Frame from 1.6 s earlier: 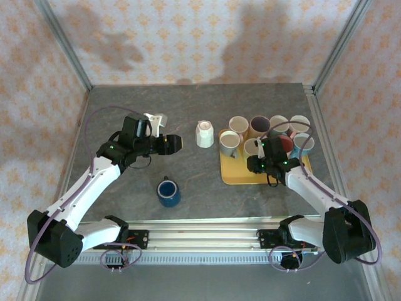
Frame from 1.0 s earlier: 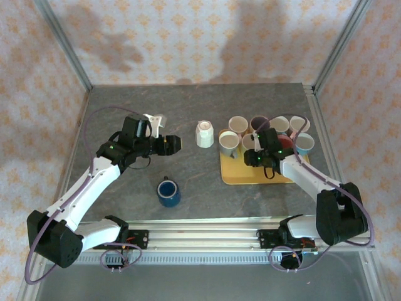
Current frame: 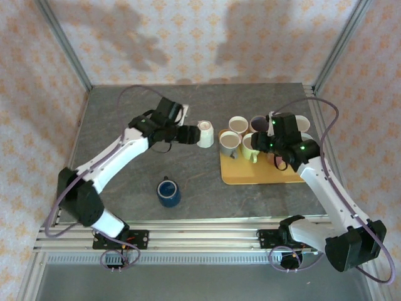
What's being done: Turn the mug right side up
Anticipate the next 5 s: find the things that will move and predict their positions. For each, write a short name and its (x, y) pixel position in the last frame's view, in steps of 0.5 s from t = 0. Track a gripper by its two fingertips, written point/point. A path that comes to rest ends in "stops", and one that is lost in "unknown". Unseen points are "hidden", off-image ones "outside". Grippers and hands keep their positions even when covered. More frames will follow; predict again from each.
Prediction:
white faceted mug: (204, 134) (204, 134) (204, 134) (199, 135) (192, 136) stops
robot's left gripper: (181, 134)/(196, 135) (191, 126)/(210, 127) (193, 127)/(212, 129) (194, 127)/(208, 127) (183, 133)/(195, 124) (183, 136)/(196, 123) (160, 123)/(181, 117) (157, 125)/(166, 138) (170, 118)/(173, 130) (176, 127)/(175, 137) (179, 128)/(178, 137)
robot's right gripper: (256, 139)/(268, 140) (253, 141)/(267, 142) (249, 138)/(263, 141) (248, 139)/(263, 141) (247, 139)/(262, 142) (246, 139)/(261, 142) (245, 140)/(260, 142) (240, 138)/(254, 141) (237, 137)/(251, 139) stops

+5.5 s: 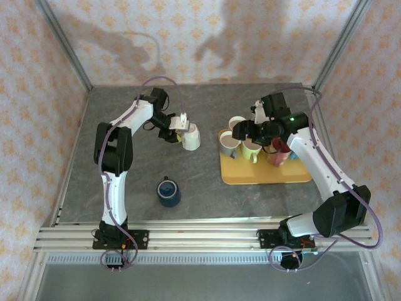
white faceted mug: (190, 137) (191, 137) (191, 137) (193, 129) (195, 107) (199, 94) (204, 88) (209, 81) (210, 77) (212, 72) (212, 68)
robot's left gripper: (182, 132)/(180, 140) (181, 135)/(180, 140) (182, 137)/(182, 139) (183, 131)/(183, 133) (183, 108)/(183, 110) (191, 103)/(192, 105) (199, 99)/(201, 100) (201, 92)/(202, 94) (204, 90)/(205, 91) (206, 85)/(208, 86) (207, 83)/(208, 84)
robot's right gripper: (234, 136)/(249, 139) (234, 136)/(249, 139) (235, 136)/(249, 139) (234, 138)/(248, 141) (227, 131)/(237, 132) (219, 120)/(224, 120) (218, 117)/(220, 117) (215, 111)/(215, 110) (213, 107)/(213, 106) (213, 97)/(211, 97) (212, 92)/(211, 92)

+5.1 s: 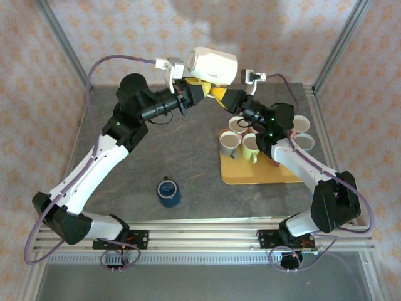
white faceted mug: (212, 67) (212, 66) (210, 68) (215, 81) (228, 104) (241, 126) (243, 153) (241, 168) (239, 167) (238, 167) (236, 166)
robot's left gripper: (207, 81)/(208, 83) (207, 80)/(208, 81) (204, 82)/(209, 87) (203, 87)/(212, 95) (184, 93)/(201, 110) (176, 113)/(193, 129) (172, 125)/(191, 139) (172, 130)/(191, 142) (175, 139)/(192, 152) (178, 143)/(194, 156) (178, 143)/(194, 156)
robot's right gripper: (213, 91)/(211, 90) (213, 86)/(212, 86) (212, 89)/(211, 89) (216, 94)/(216, 94) (231, 104)/(232, 104) (250, 139)/(251, 139) (256, 166)/(257, 165) (256, 169)/(256, 167) (254, 170)/(254, 168) (251, 168)/(252, 166) (250, 168)/(251, 166)

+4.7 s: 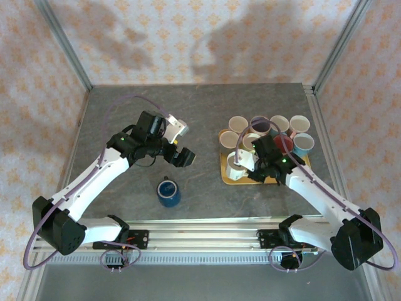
dark blue mug: (169, 193) (169, 193) (169, 193) (169, 193) (169, 193) (169, 193) (170, 191) (175, 186) (180, 178) (185, 165) (189, 155)
robot's left gripper: (178, 143)/(194, 156) (178, 143)/(193, 156) (176, 142)/(193, 154) (172, 142)/(191, 152) (160, 151)/(180, 155) (146, 190)/(171, 187) (155, 193)/(178, 186) (160, 196)/(180, 189) (171, 183)/(186, 171) (182, 170)/(191, 154) (188, 163)/(197, 143)
robot's right gripper: (250, 168)/(251, 167) (250, 168)/(250, 166) (247, 168)/(249, 164) (245, 171)/(250, 161) (245, 162)/(258, 151) (241, 158)/(255, 155) stops

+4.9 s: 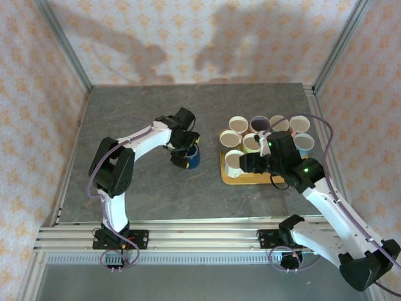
dark blue mug: (189, 156) (190, 154) (190, 154) (190, 154) (190, 154) (190, 154) (190, 154) (191, 154) (191, 155) (194, 153) (197, 148)
robot's left gripper: (187, 164)/(195, 145) (179, 153)/(194, 134) (153, 130)/(170, 144) (160, 127)/(162, 144) (175, 140)/(173, 151) (177, 142)/(175, 150) (181, 150)/(179, 156) (182, 148)/(180, 154) (181, 151)/(180, 153) (183, 153)/(183, 154) (184, 148)/(185, 150)
robot's right gripper: (242, 160)/(256, 157) (240, 159)/(254, 157) (238, 158)/(252, 156) (240, 158)/(253, 157) (235, 155)/(247, 156) (233, 152)/(244, 153) stops

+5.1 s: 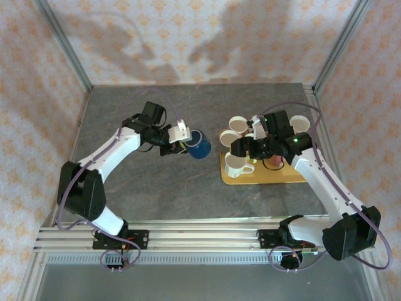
dark blue mug: (197, 144) (200, 118) (204, 96) (207, 86) (210, 75) (212, 70) (213, 66) (212, 63) (212, 63) (217, 70) (230, 94)
robot's left gripper: (184, 146)/(185, 148) (186, 124)/(187, 126) (193, 104)/(194, 106) (198, 92)/(199, 94) (200, 88)/(201, 90) (204, 85)/(205, 87) (205, 82)/(206, 84) (205, 80)/(206, 81) (204, 80)/(209, 87) (197, 84)/(208, 99) (186, 101)/(201, 123)
robot's right gripper: (231, 151)/(241, 152) (224, 144)/(231, 143) (220, 131)/(223, 127) (218, 114)/(220, 108) (212, 109)/(213, 102) (213, 96)/(213, 90) (212, 90)/(212, 86) (212, 84)/(213, 83) (214, 85)/(214, 84) (219, 90)/(220, 90) (240, 110)/(241, 109)

